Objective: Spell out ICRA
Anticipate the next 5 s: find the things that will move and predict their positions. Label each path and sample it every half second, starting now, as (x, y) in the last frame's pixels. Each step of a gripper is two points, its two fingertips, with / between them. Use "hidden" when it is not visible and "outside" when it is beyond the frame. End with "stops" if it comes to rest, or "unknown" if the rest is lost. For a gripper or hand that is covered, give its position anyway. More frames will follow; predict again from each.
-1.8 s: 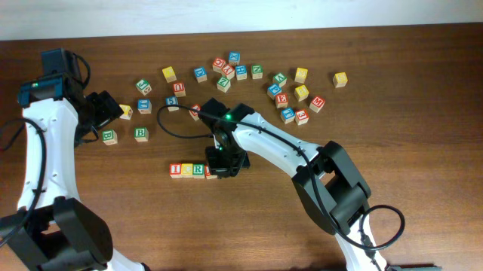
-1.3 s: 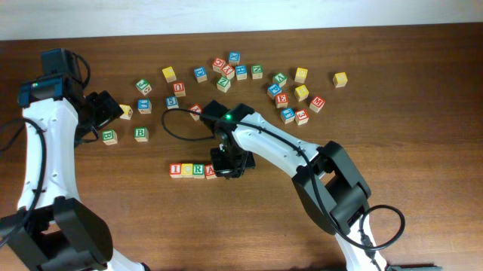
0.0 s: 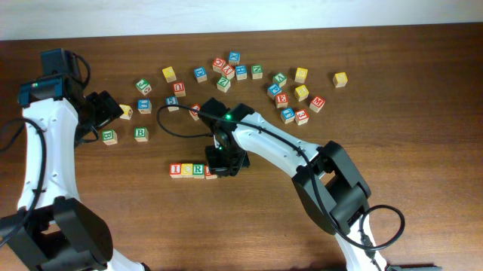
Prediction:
robot's right gripper: (218, 176)/(218, 176) (217, 176)/(218, 176) (219, 176)/(220, 176) (228, 189)/(228, 189) (212, 192)/(213, 192) (203, 187)/(203, 187) (202, 186)/(202, 186) (204, 188)/(204, 188) (204, 186)/(204, 185) stops

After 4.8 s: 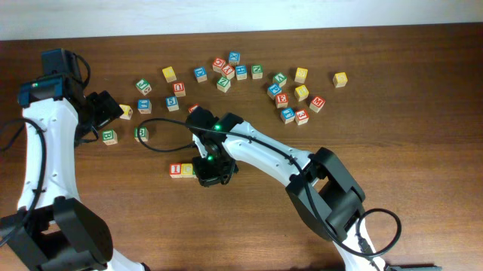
robot's left gripper: (81, 140)/(115, 116) (81, 140)/(115, 116) (81, 140)/(115, 116) (81, 140)/(115, 116) (81, 140)/(115, 116) (81, 140)/(115, 116) (81, 140)/(115, 116) (81, 140)/(115, 116) (81, 140)/(115, 116) (81, 140)/(115, 116) (58, 112)/(92, 84)
robot's right gripper: (204, 185)/(205, 185) (205, 183)/(206, 183) (225, 188)/(225, 188) (239, 146)/(269, 146) (244, 142)/(274, 143) stops

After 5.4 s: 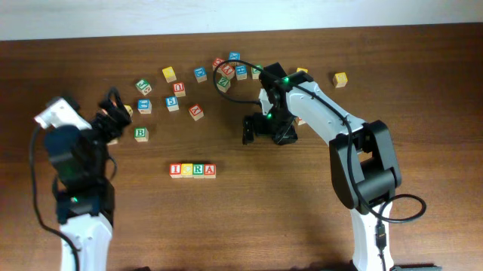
robot's left gripper: (83, 116)/(115, 96) (109, 151)/(139, 136) (117, 171)/(147, 158) (111, 180)/(143, 166) (116, 177)/(153, 167) stops

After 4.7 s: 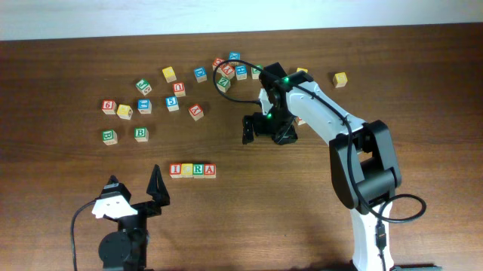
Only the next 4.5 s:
robot's right gripper: (244, 142)/(274, 143) (244, 140)/(274, 141) (258, 102)/(294, 96) (333, 88)/(378, 85) (337, 149)/(373, 147) (336, 165)/(371, 165) (339, 163)/(376, 161) stops

